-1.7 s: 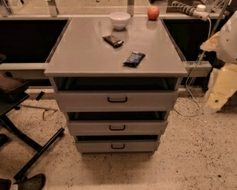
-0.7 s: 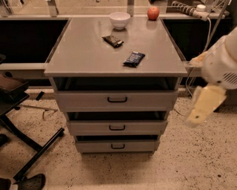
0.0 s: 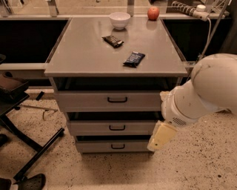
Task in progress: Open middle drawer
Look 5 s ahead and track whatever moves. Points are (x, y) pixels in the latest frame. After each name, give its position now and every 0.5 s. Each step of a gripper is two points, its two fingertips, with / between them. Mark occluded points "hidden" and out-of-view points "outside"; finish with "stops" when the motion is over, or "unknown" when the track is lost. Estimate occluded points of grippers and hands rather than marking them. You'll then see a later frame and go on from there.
robot gripper: (161, 94)/(150, 149) (159, 96)/(148, 149) (157, 101)/(143, 150) (155, 108)/(137, 151) (153, 115)/(131, 152) (147, 116)/(128, 152) (141, 117)/(124, 153) (134, 120)/(122, 155) (133, 123)/(121, 157) (134, 122)/(122, 154) (136, 118)/(123, 150)

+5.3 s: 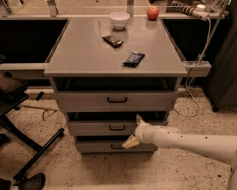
gray drawer with black handle: (117, 125) (117, 125) (117, 125) (117, 125) (117, 125) (117, 126) (117, 127) (117, 129) (117, 131) (117, 132) (117, 134)
robot gripper: (137, 115)/(124, 146) (136, 114)/(124, 145) (135, 115)/(123, 145) (133, 115)/(122, 147) (132, 116)/(121, 148) (132, 118)/(121, 150) (131, 119)/(121, 152) (131, 123)/(121, 155) (131, 126)/(121, 158) (131, 129)/(121, 162) (133, 133)/(122, 168)

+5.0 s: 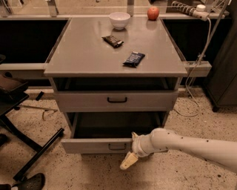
gray drawer with black handle: (117, 134) (117, 139) (117, 141) (117, 144) (117, 145) (117, 146) (117, 147) (117, 148) (117, 149) (117, 150) (117, 153)
robot gripper: (133, 133)/(122, 168) (134, 142)/(122, 180) (134, 147)/(121, 186) (135, 152)/(121, 189) (135, 155)/(123, 189) (135, 156)/(123, 189) (135, 158)/(124, 189) (135, 159)/(124, 189) (136, 161)/(124, 189) (136, 164)/(125, 189) (136, 169)/(125, 189)

